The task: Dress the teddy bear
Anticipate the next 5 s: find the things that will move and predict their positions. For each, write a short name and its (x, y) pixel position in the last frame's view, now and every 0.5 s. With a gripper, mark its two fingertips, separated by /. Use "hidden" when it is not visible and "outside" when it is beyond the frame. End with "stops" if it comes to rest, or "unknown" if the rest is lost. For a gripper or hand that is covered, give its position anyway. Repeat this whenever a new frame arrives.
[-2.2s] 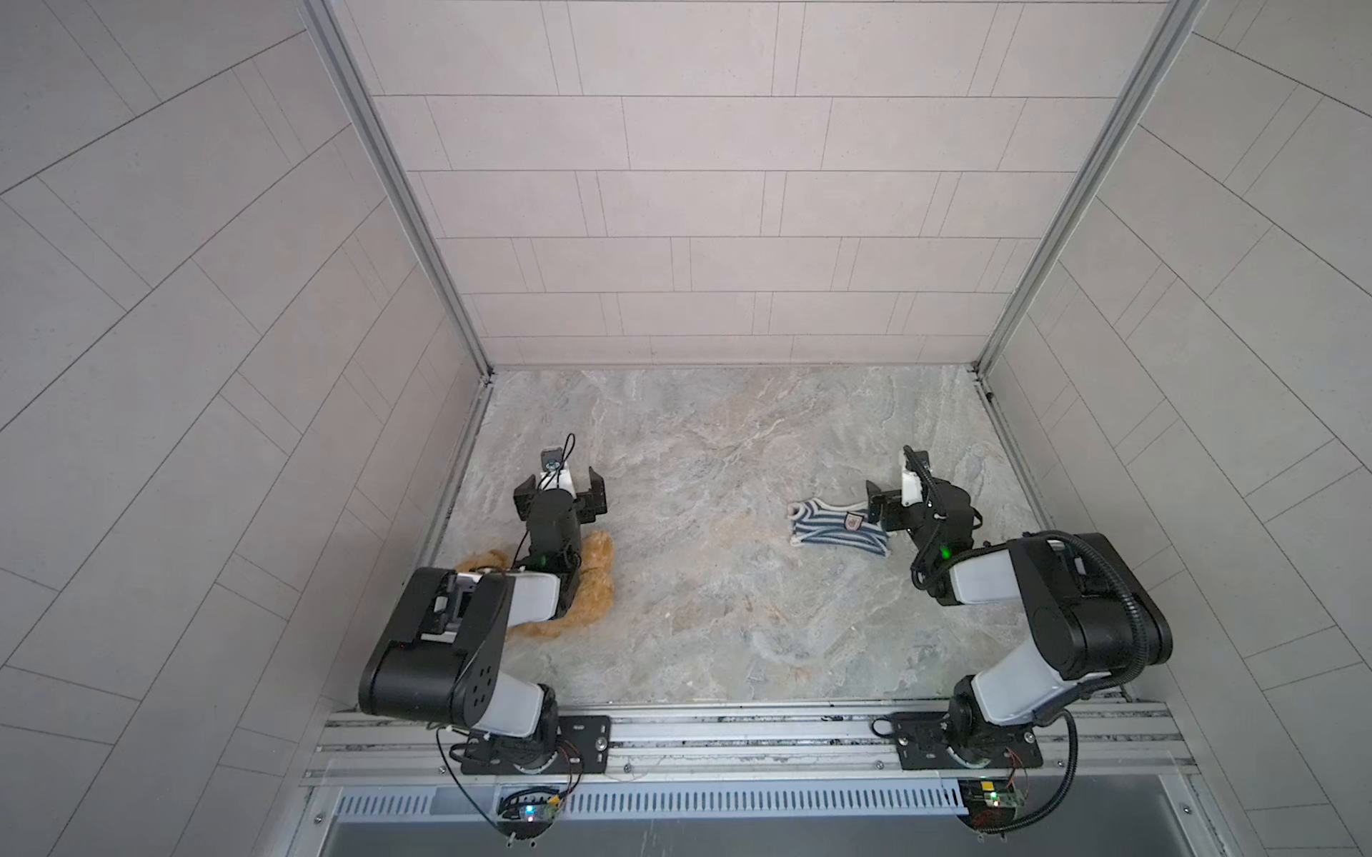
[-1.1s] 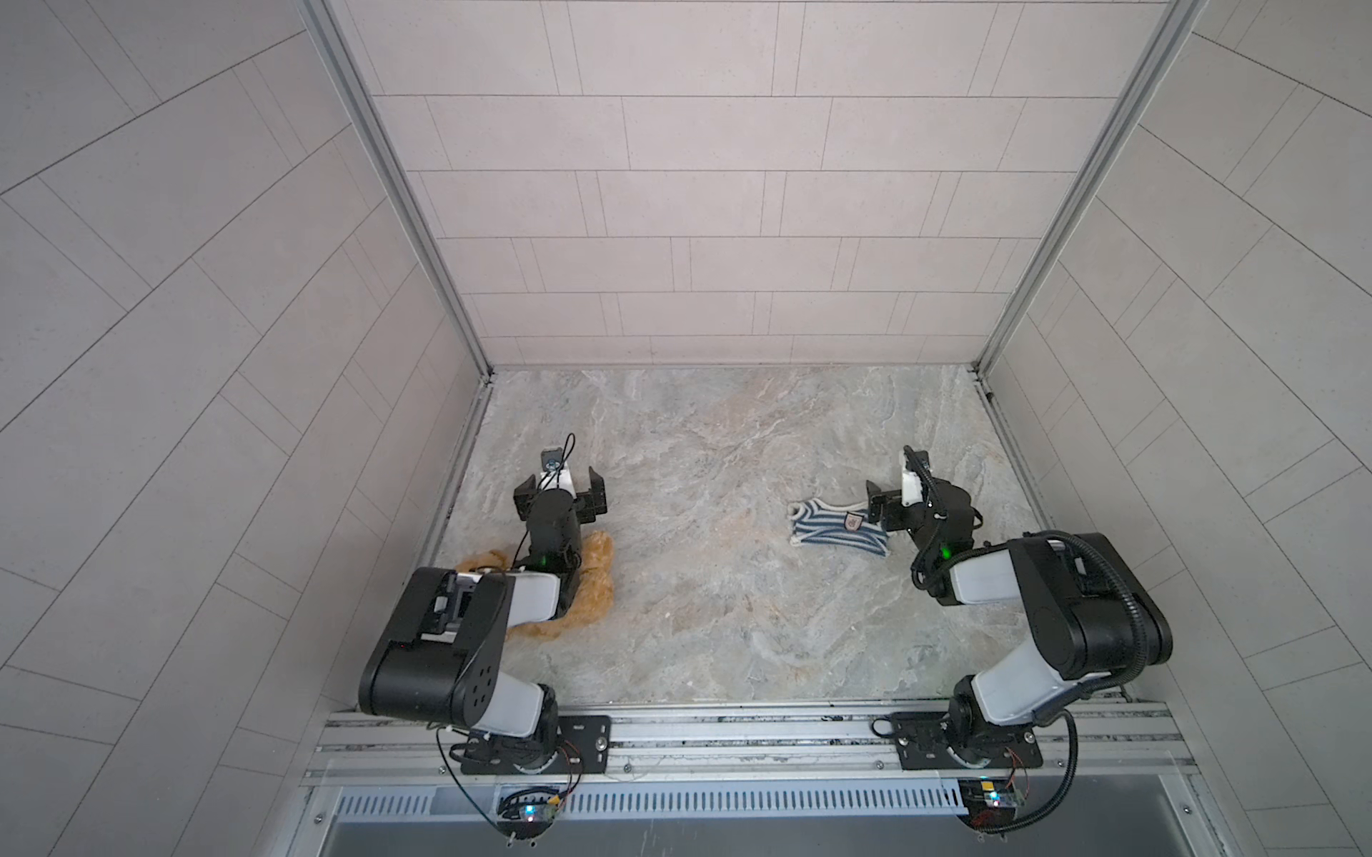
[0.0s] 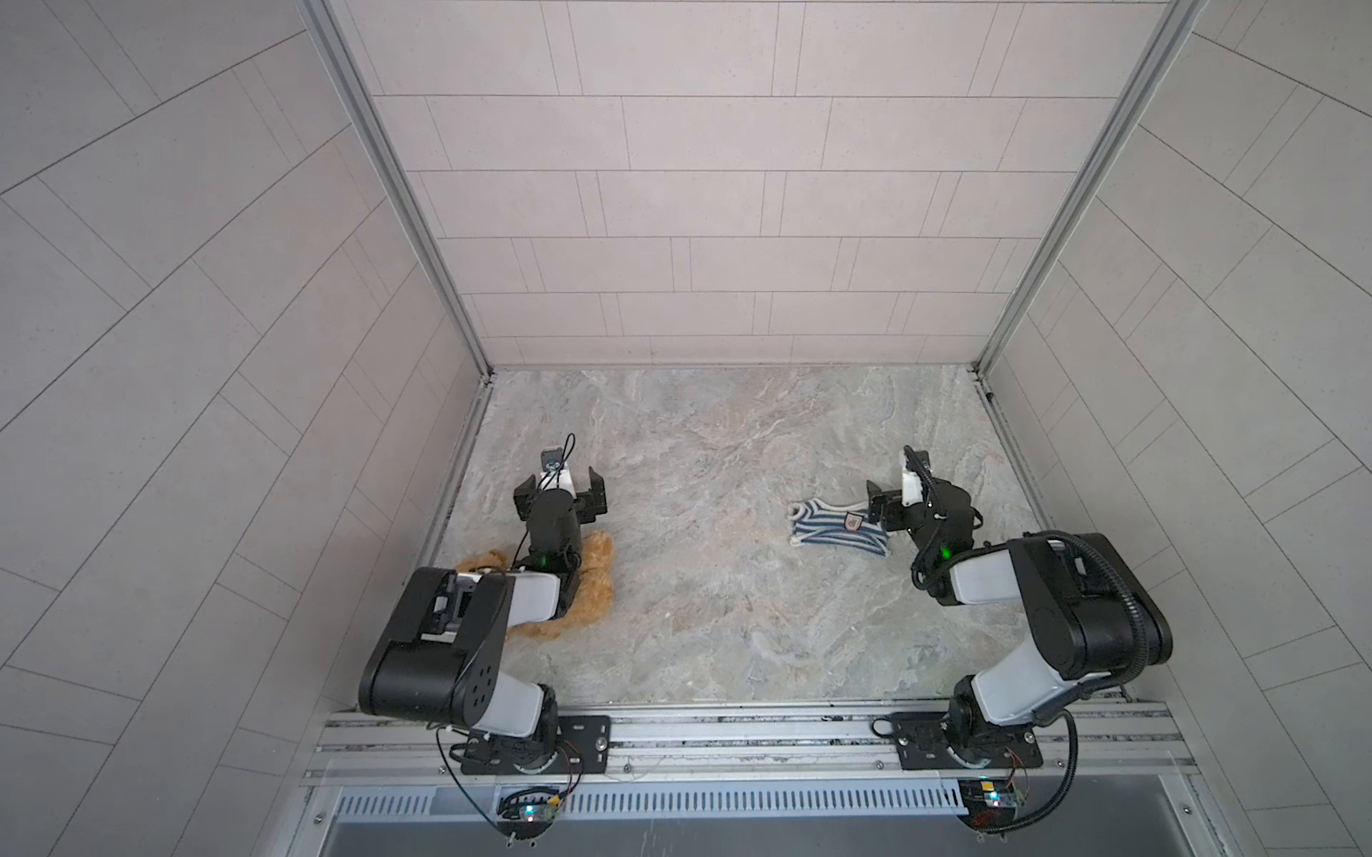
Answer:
brown teddy bear: (525, 589) (525, 589) (525, 589) (525, 589) (525, 589) (522, 592) (516, 595) (554, 572) (628, 553) (661, 556) (657, 553)
left gripper: (529, 478)/(592, 467) (528, 474)/(590, 464) (526, 457)/(591, 446) (527, 462)/(591, 449) (527, 520)/(578, 504) (523, 566)/(567, 547) (517, 588)/(561, 567) (555, 567)/(582, 564) (626, 548)/(644, 560) (663, 553)/(681, 568) (660, 548)/(677, 563)
right gripper: (868, 480)/(915, 471) (872, 479)/(921, 471) (885, 466)/(940, 462) (875, 462)/(932, 459) (824, 497)/(865, 488) (792, 519)/(825, 506) (793, 521)/(824, 508) (803, 520)/(833, 508) (817, 518)/(847, 507) (828, 517)/(858, 506) (829, 517)/(859, 507)

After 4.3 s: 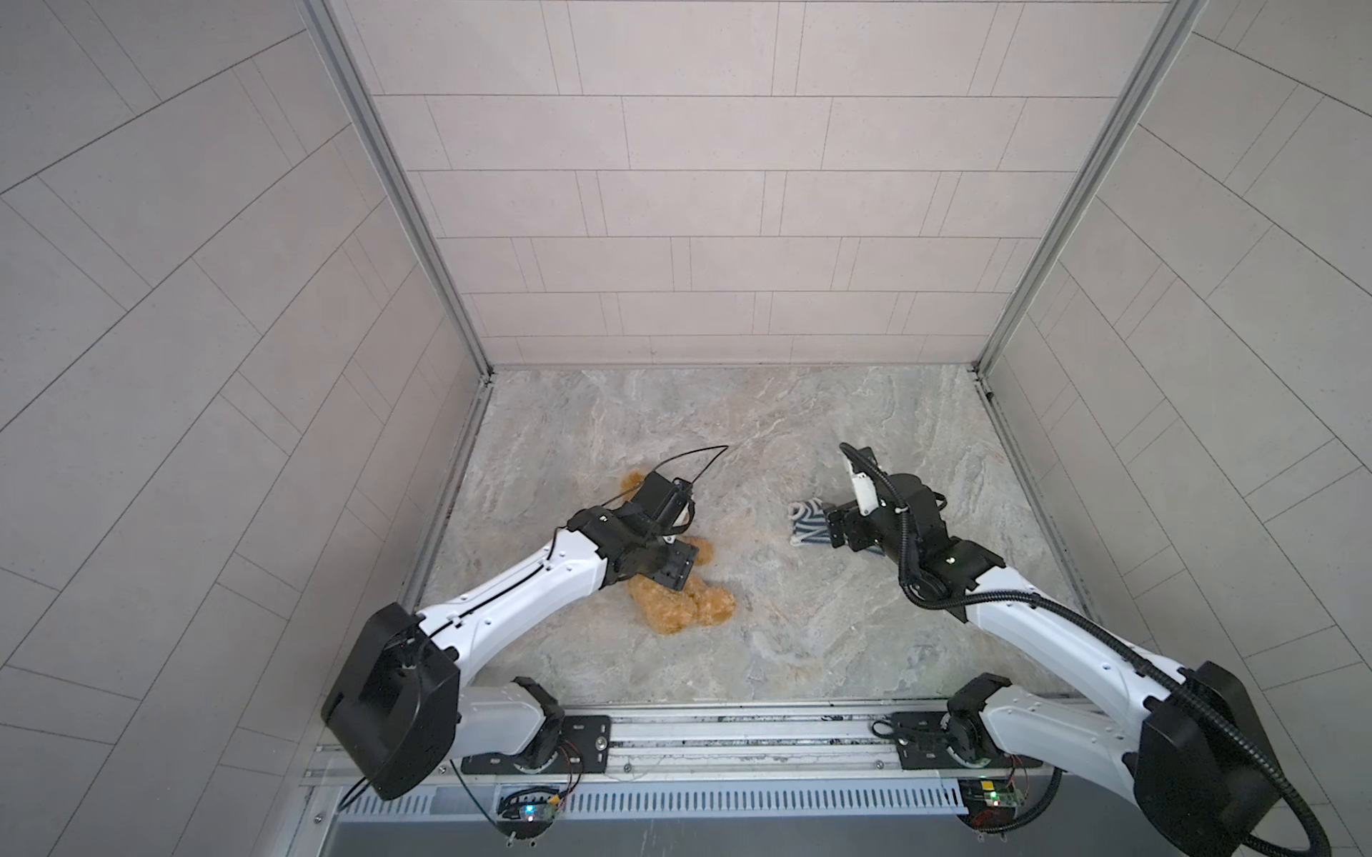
brown teddy bear: (662, 557) (659, 554) (655, 551) (658, 550) (684, 565) (705, 589) (705, 589) (699, 583) (686, 577) (663, 575) (651, 580)
left gripper: (665, 555)/(682, 570) (662, 550)/(679, 565) (658, 546)/(676, 561) (661, 546)/(678, 560) (685, 561)/(700, 573) (705, 570)/(720, 581) (712, 587)/(729, 602) (703, 596)/(720, 608) (677, 593)/(695, 604) (647, 588)/(664, 600) (636, 593)/(653, 604)
right gripper: (827, 516)/(857, 506) (828, 517)/(858, 506) (829, 518)/(859, 507) (832, 513)/(864, 505) (842, 498)/(881, 496) (847, 499)/(885, 497) (845, 499)/(885, 497) (843, 499)/(883, 497) (819, 518)/(848, 508) (793, 522)/(818, 512) (786, 523)/(803, 515)

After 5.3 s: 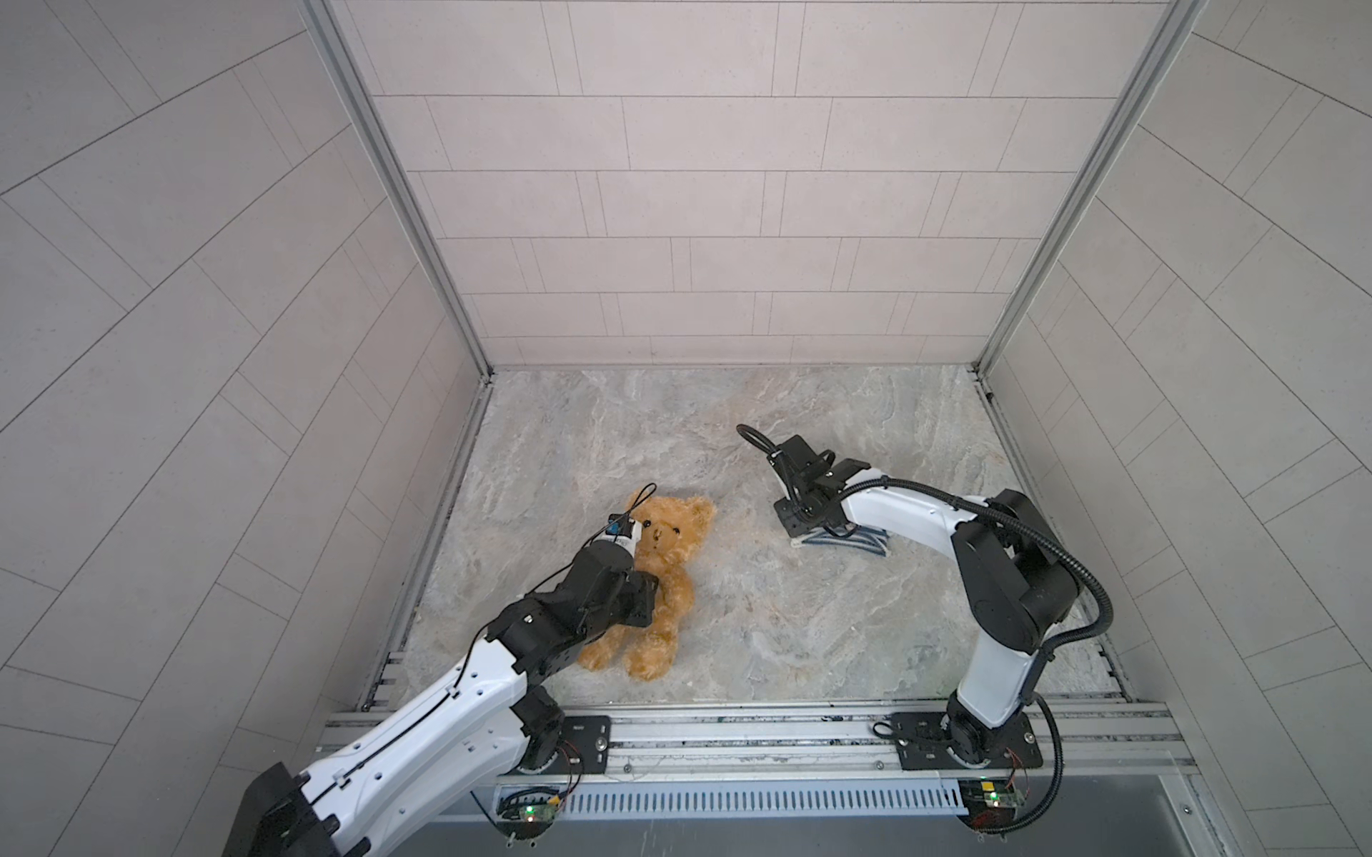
blue and white striped shirt: (840, 527) (810, 535) (789, 528) (787, 527) (787, 527) (783, 527) (775, 533) stops
right gripper: (787, 525)/(800, 518) (764, 544)/(773, 535) (746, 535)/(755, 528) (788, 554)/(795, 544) (810, 563)/(817, 552) (809, 565)/(815, 555) (793, 575)/(802, 564) (780, 564)/(790, 558) (776, 554)/(787, 550) stops

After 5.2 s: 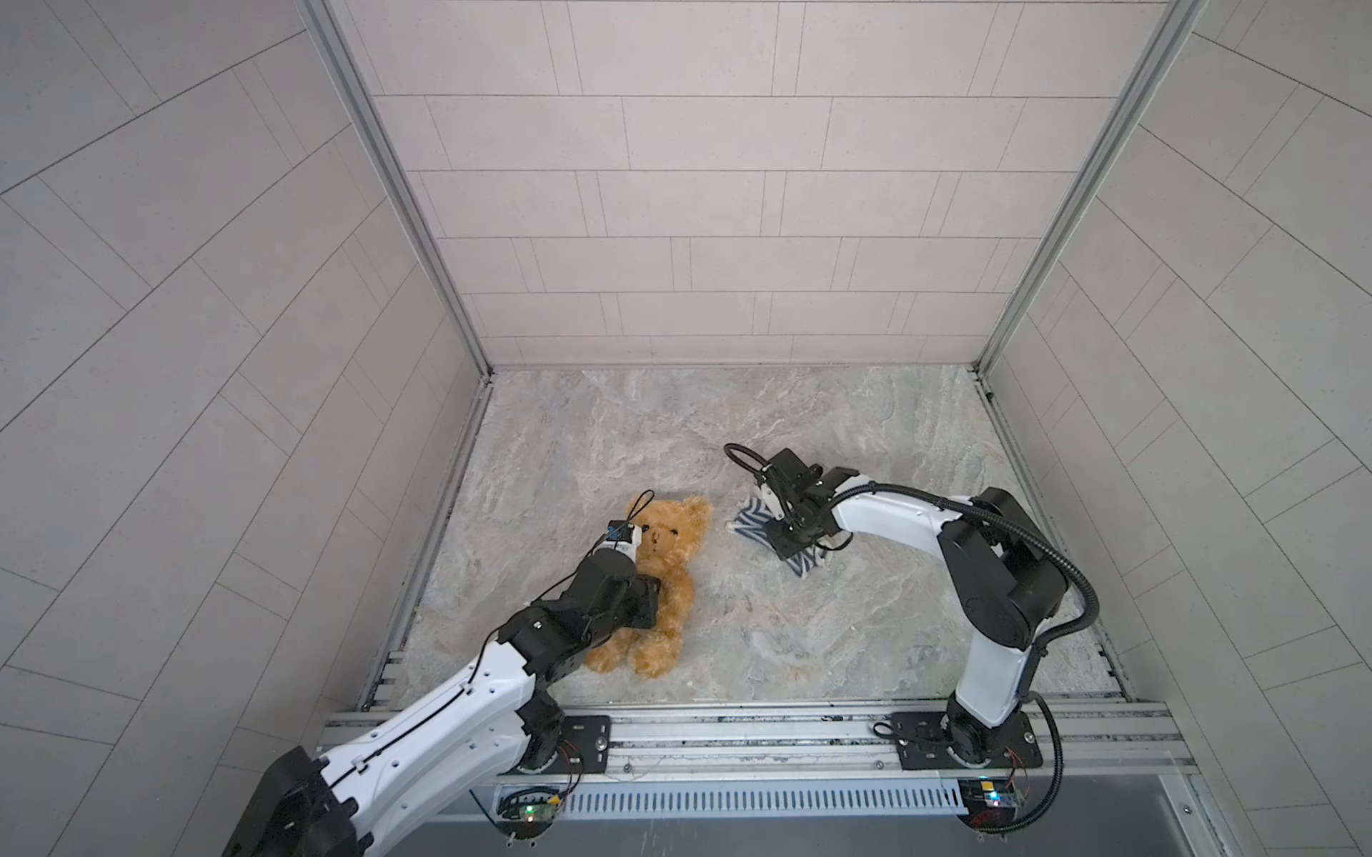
brown teddy bear: (652, 583) (684, 590) (699, 598) (710, 607) (707, 608) (697, 604) (695, 600) (702, 593) (705, 578) (700, 569) (699, 566)
blue and white striped shirt: (776, 538) (783, 534) (774, 535) (760, 537) (752, 535) (746, 531) (740, 524) (739, 512) (743, 503) stops
left gripper: (639, 596)/(656, 606) (666, 599)/(683, 612) (680, 603)/(697, 616) (690, 607)/(707, 620) (691, 604)/(707, 617) (684, 596)/(699, 608) (683, 593)/(698, 606) (690, 592)/(711, 604) (679, 584)/(710, 596) (659, 576)/(699, 589) (654, 572)/(697, 583)
right gripper: (778, 551)/(789, 546) (794, 543)/(803, 537) (789, 540)/(797, 534) (778, 539)/(785, 532) (770, 539)/(777, 533) (765, 542)/(772, 536) (751, 543)/(757, 536) (743, 542)/(750, 536) (747, 544)/(754, 536) (744, 561)/(755, 546) (756, 554)/(771, 535)

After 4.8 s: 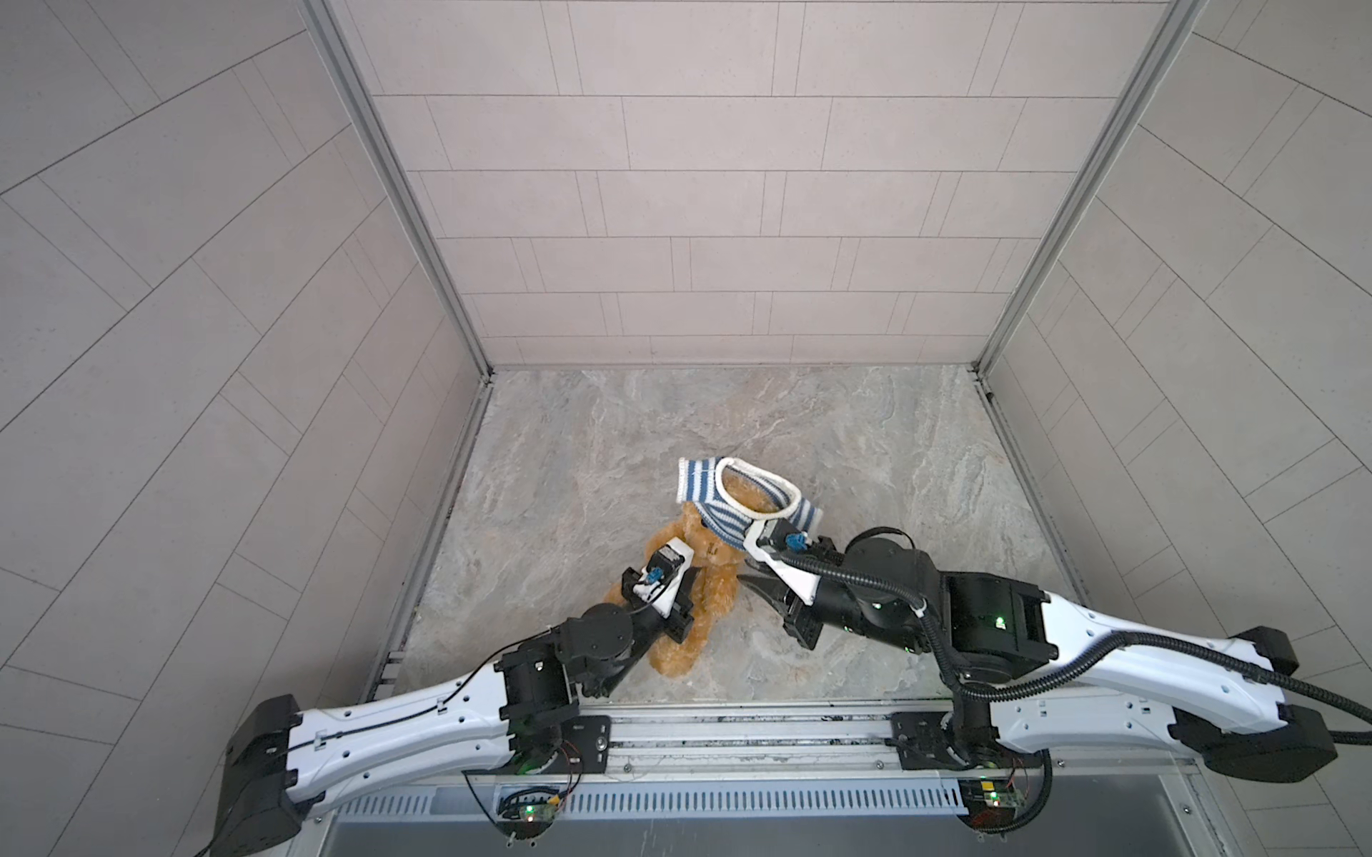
brown teddy bear: (699, 566) (700, 566) (706, 572) (713, 579) (717, 581) (718, 581) (722, 581) (733, 581) (763, 529) (742, 557) (720, 576)
blue and white striped shirt: (748, 503) (750, 507) (758, 515) (771, 527) (776, 530) (775, 530) (778, 533) (789, 538) (795, 503) (785, 531) (778, 553)
left gripper: (654, 572)/(697, 583) (655, 572)/(697, 584) (665, 573)/(704, 589) (674, 575)/(713, 593) (675, 576)/(716, 593) (675, 576)/(716, 593) (678, 575)/(719, 592) (684, 572)/(727, 587) (699, 581)/(742, 585) (701, 538)/(707, 546) (720, 531)/(725, 538)
right gripper: (737, 576)/(752, 555) (785, 521)/(800, 506) (785, 506)/(798, 494) (772, 518)/(783, 506) (770, 525)/(781, 512) (766, 528)/(779, 515) (769, 530)/(781, 518) (782, 533)/(793, 523) (804, 514)/(812, 506) (793, 542)/(800, 531) (789, 563)/(791, 551)

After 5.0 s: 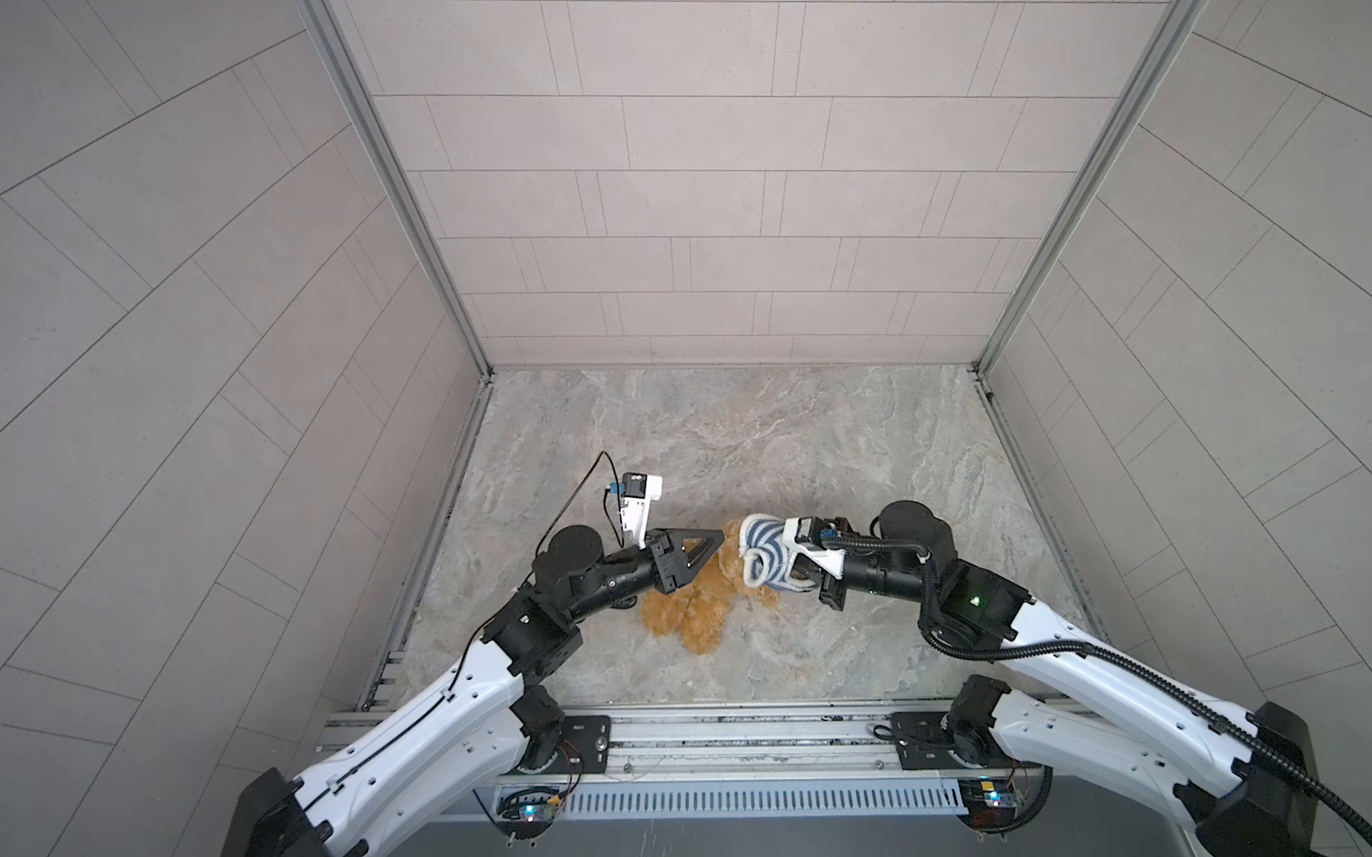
brown teddy bear: (720, 576) (720, 579) (718, 583) (713, 588) (717, 593) (720, 593) (723, 560) (719, 527) (713, 512) stops
blue and white striped shirt: (778, 553) (775, 557) (771, 562) (756, 566) (754, 574) (750, 573) (749, 544) (749, 516) (748, 503) stops
left gripper: (720, 531)/(725, 538) (734, 541)/(737, 548) (738, 551)/(742, 557) (720, 544)/(722, 550) (704, 562)/(704, 572) (697, 571)/(698, 583) (695, 551)/(699, 560) (719, 552)/(728, 560) (748, 556)/(755, 563) stops
right gripper: (789, 563)/(791, 551) (786, 569)/(788, 556) (781, 575)/(783, 562) (767, 586)/(771, 573) (767, 599)/(771, 588) (766, 596)/(770, 586) (768, 560)/(773, 551) (764, 530)/(772, 523) (760, 518)/(768, 512) stops

